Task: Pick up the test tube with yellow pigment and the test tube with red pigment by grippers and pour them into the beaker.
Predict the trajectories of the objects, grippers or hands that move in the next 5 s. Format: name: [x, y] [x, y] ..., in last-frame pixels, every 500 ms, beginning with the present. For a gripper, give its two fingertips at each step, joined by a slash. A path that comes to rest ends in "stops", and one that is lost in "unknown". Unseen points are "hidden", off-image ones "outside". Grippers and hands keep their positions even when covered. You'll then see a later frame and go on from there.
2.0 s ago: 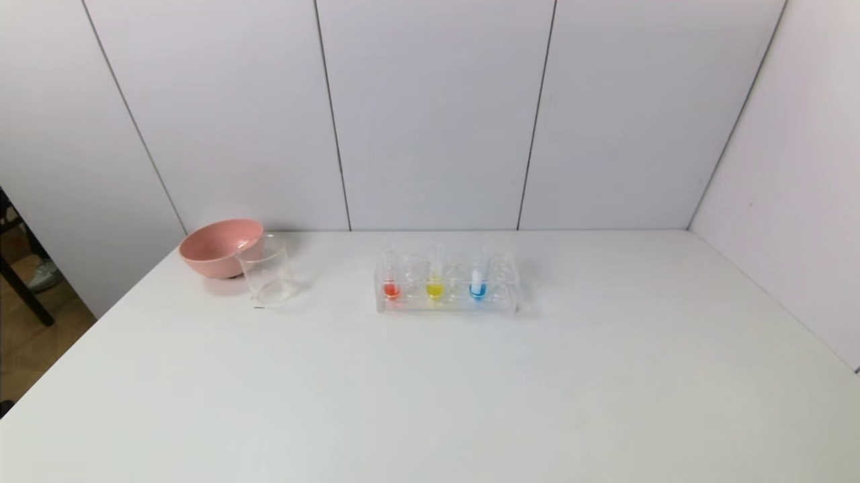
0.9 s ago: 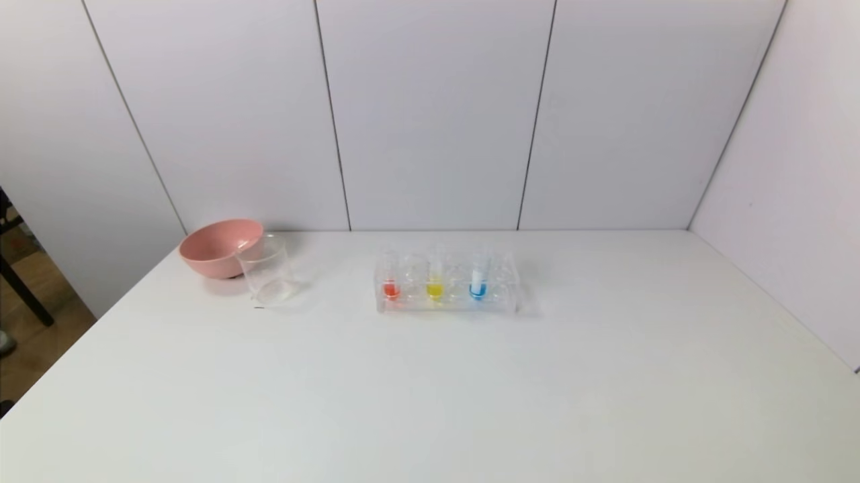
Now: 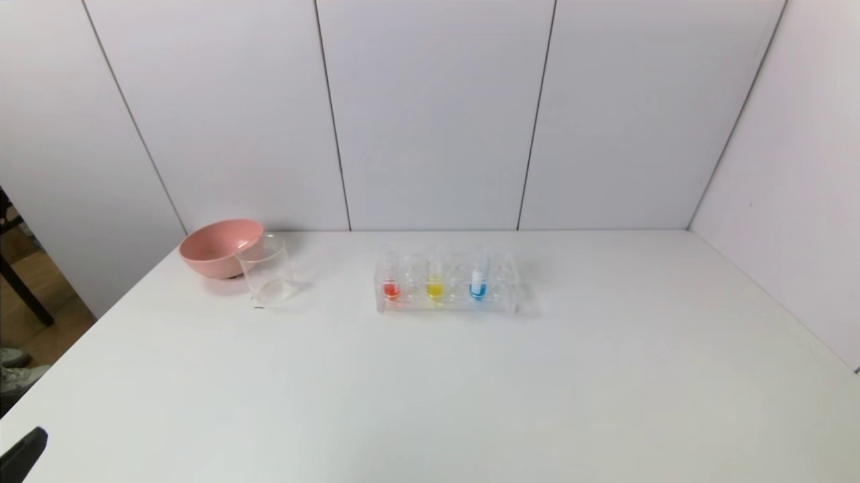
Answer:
robot's left gripper: outside/[34, 422] [41, 269]/[127, 275] [157, 224]/[227, 228] [252, 220]/[310, 227] [298, 228]/[355, 236] [331, 231]/[390, 236] [350, 244]/[408, 249] [356, 250]/[413, 254] [360, 253]/[415, 258] stops

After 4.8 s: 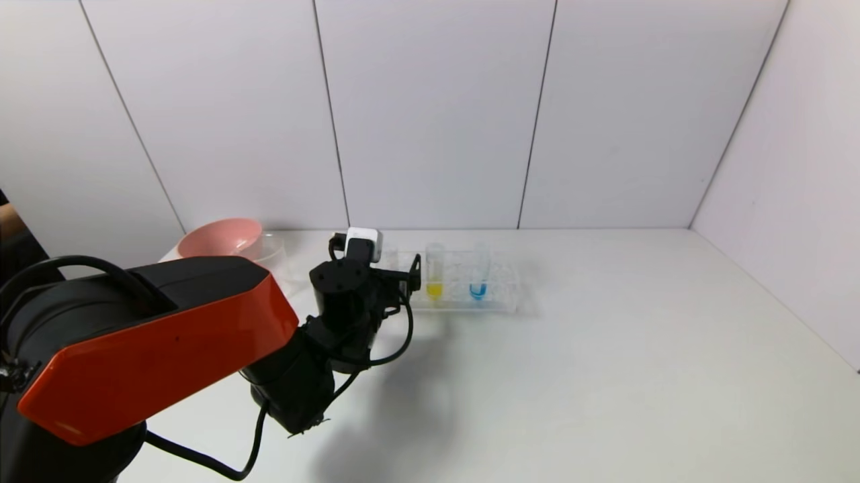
robot's left gripper: [361, 254]/[416, 259] [362, 252]/[417, 257] [361, 250]/[416, 255] [362, 253]/[416, 259] [362, 253]/[416, 259] [362, 250]/[417, 257] [363, 249]/[417, 256] [369, 250]/[411, 256] [384, 253]/[398, 255] [384, 253]/[398, 254] [383, 246]/[397, 247]

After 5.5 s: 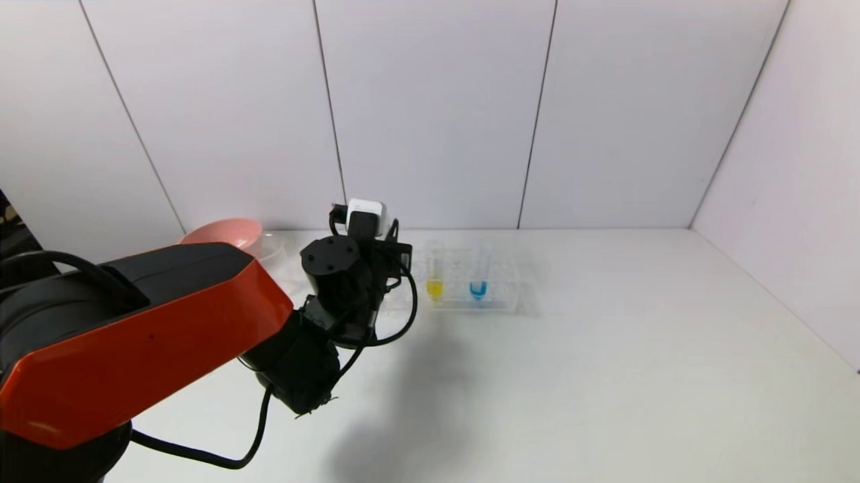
test tube with red pigment: [384, 250] [381, 231] [364, 217] [320, 208] [255, 200] [202, 192] [163, 188] [161, 195] [177, 209] [186, 220] [189, 226]
robot's left gripper: [381, 222]/[395, 224] [377, 202]/[393, 204] [363, 189]/[380, 191] [311, 175]/[330, 178] [250, 171]/[269, 173] [193, 164]/[213, 165] [159, 162]/[179, 163] [158, 171]/[178, 172] [175, 186]/[193, 187] [184, 198]/[201, 199] [189, 206]/[206, 207]

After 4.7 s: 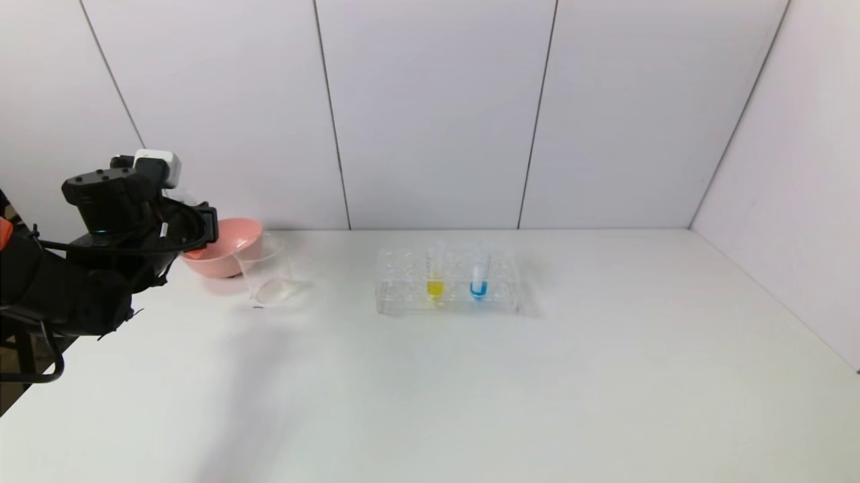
test tube with red pigment: [188, 225] [189, 227] [181, 225] [184, 230] [185, 231] [185, 232] [185, 234] [185, 236] [185, 238] [184, 243] [183, 247]
robot's left gripper: [185, 205]/[202, 206] [189, 208]/[206, 209] [183, 205]/[198, 206] [186, 209]/[201, 212] [192, 212]/[206, 216] [198, 214]/[209, 221] [210, 215]/[218, 224] [211, 221]/[217, 231] [209, 227]/[212, 239] [203, 235]/[204, 247] [206, 238]/[206, 251]

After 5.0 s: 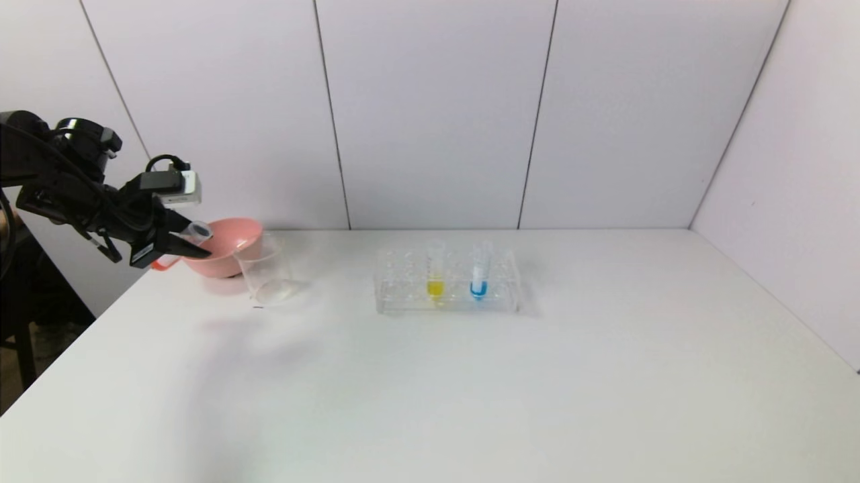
test tube with red pigment: [183, 247] [188, 246] [191, 244] [194, 243] [199, 241] [203, 240] [206, 240] stops
robot's left gripper: [206, 238]/[206, 251] [211, 239]/[211, 251] [212, 237]/[212, 250] [213, 236]/[213, 250] [215, 234]/[214, 247] [219, 232]/[218, 245] [221, 232]/[220, 246] [224, 232]/[223, 245] [227, 234]/[226, 247] [224, 235]/[223, 249] [223, 239]/[221, 252]

